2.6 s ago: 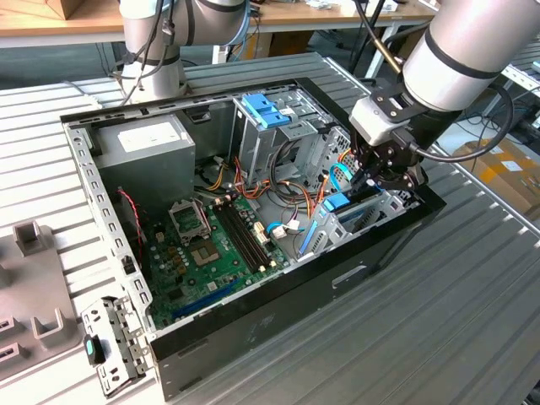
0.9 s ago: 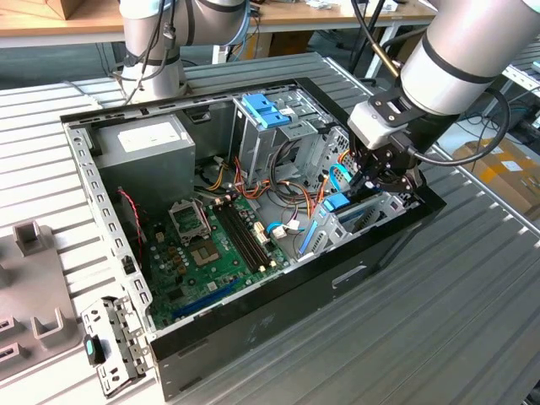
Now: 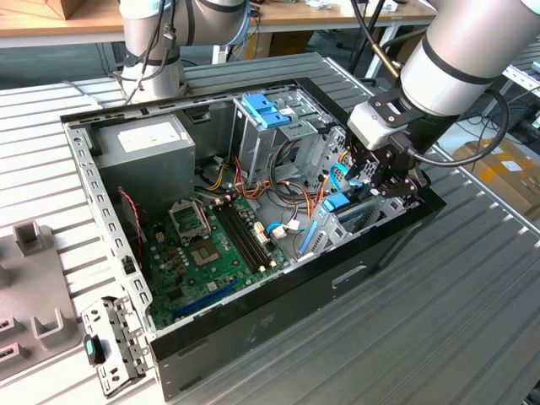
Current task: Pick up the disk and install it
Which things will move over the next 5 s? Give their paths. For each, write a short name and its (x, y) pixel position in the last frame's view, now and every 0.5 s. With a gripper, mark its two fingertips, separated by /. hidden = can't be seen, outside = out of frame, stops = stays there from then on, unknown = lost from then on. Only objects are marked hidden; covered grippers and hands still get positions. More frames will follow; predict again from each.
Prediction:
gripper: (351, 177)/(364, 194) (353, 174)/(366, 191) (358, 166)/(371, 183) (359, 164)/(373, 181) (359, 164)/(373, 181) (360, 162)/(374, 180) stops

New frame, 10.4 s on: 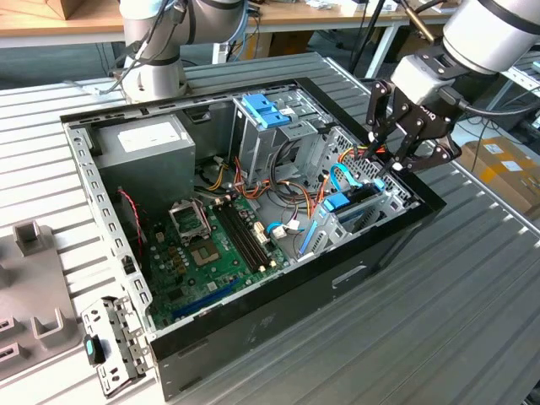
gripper: (369, 155)/(383, 172) (372, 154)/(387, 170) (375, 153)/(390, 169) (378, 151)/(393, 167) (381, 150)/(396, 166) (385, 149)/(401, 163) (384, 150)/(401, 164) (382, 153)/(400, 165) (381, 155)/(400, 166) (382, 152)/(400, 163) (384, 151)/(402, 162)

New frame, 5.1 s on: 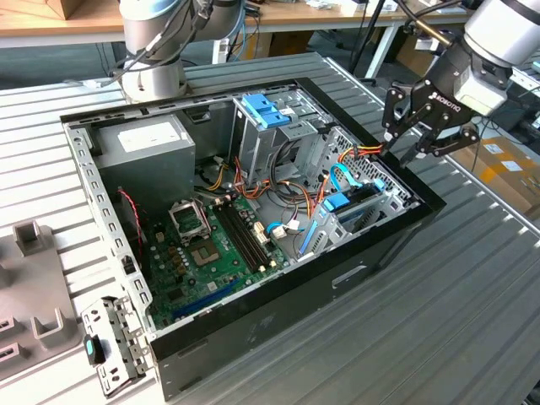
gripper: (383, 151)/(402, 162) (384, 152)/(403, 161) (387, 151)/(406, 160) (386, 151)/(405, 159) (385, 152)/(404, 159) (384, 152)/(403, 158) (381, 149)/(400, 155) (378, 146)/(396, 152) (377, 144)/(395, 150) (377, 144)/(395, 150) (381, 145)/(391, 148)

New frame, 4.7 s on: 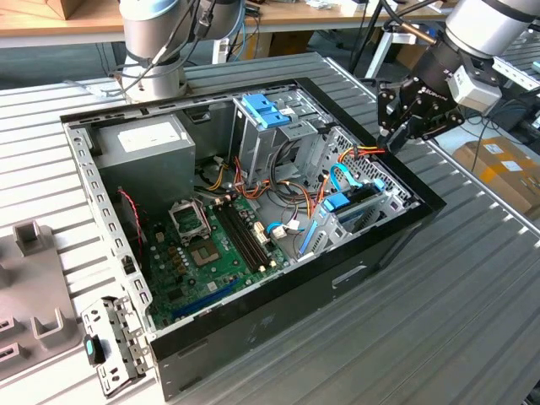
gripper: (378, 144)/(395, 149) (381, 145)/(391, 148) (381, 146)/(390, 149) (383, 147)/(388, 148) (383, 147)/(387, 148) (386, 143)/(389, 144) (386, 143)/(389, 144) (385, 143)/(389, 145) (385, 143)/(389, 145) (381, 145)/(385, 146) (377, 147)/(381, 148)

